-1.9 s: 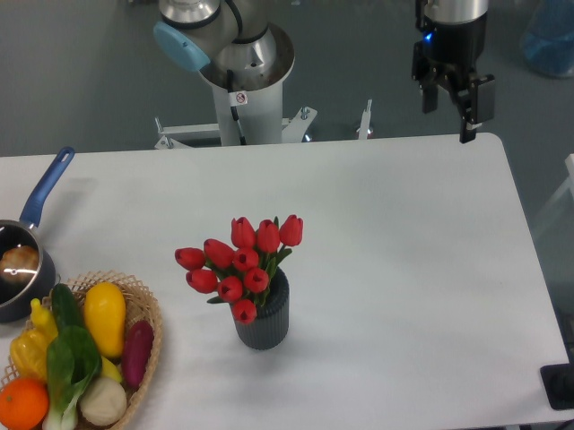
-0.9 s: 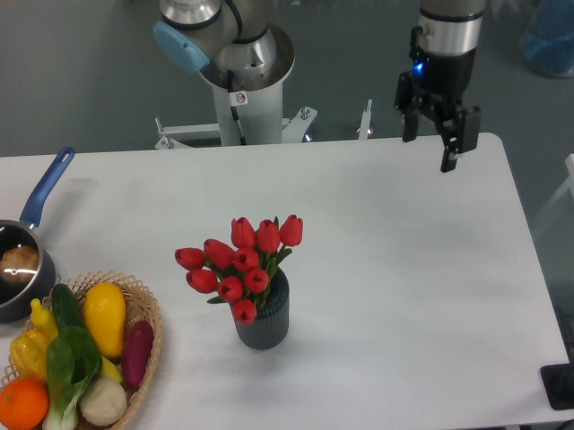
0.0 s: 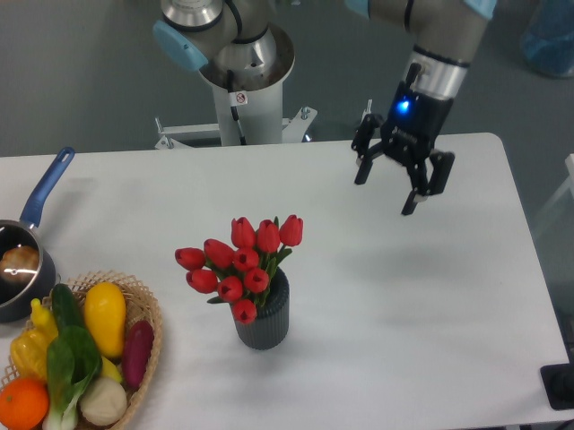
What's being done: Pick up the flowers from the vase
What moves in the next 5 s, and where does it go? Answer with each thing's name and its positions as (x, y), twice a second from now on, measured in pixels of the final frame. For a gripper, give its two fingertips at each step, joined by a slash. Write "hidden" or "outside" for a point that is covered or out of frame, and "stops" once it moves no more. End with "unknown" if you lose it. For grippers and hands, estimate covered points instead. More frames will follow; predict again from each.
gripper: (403, 212)/(359, 184) (367, 238)/(327, 206) (341, 262)/(298, 225) (324, 270)/(281, 231) (313, 278)/(275, 238) (295, 281)/(259, 240) (277, 288)/(243, 245) (267, 298)/(236, 254) (262, 301)/(231, 256) (259, 302)/(228, 257) (253, 303)/(224, 260)

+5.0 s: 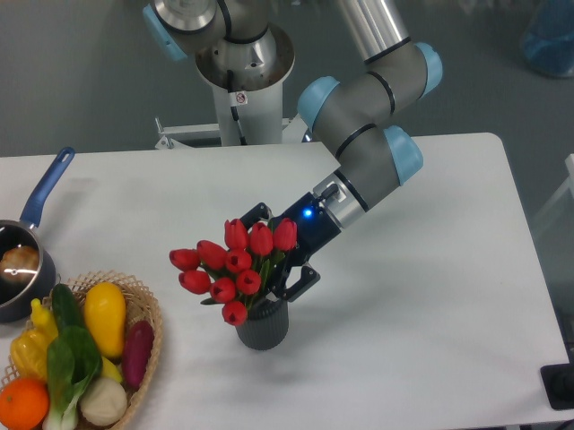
red tulip bouquet: (240, 273) (239, 270) (239, 267) (238, 267) (241, 265) (248, 256) (254, 246) (256, 238) (267, 224) (283, 205) (307, 183)
gripper: (253, 303)/(224, 260) (251, 300)/(227, 267) (247, 297)/(229, 271) (245, 294)/(230, 273) (244, 292)/(229, 272) (254, 283)/(237, 263) (257, 276)/(239, 255) (253, 269)/(235, 248) (266, 256)/(246, 233) (279, 238)/(257, 214) (299, 221)/(276, 196)

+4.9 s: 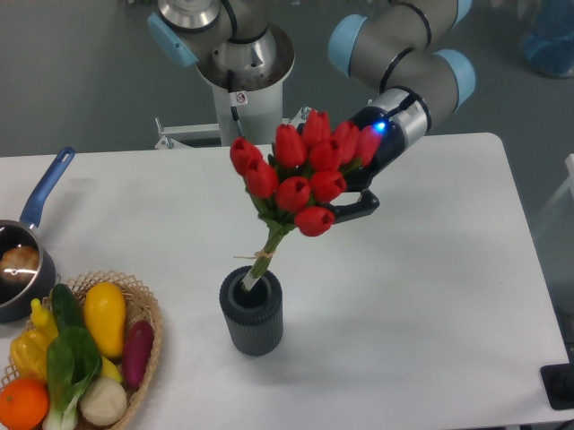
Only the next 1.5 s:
red tulip bouquet: (302, 185) (341, 167) (359, 159) (366, 155)
gripper: (294, 223)/(271, 199) (341, 206)/(315, 181) (354, 201)/(328, 177) (359, 198)/(332, 174)

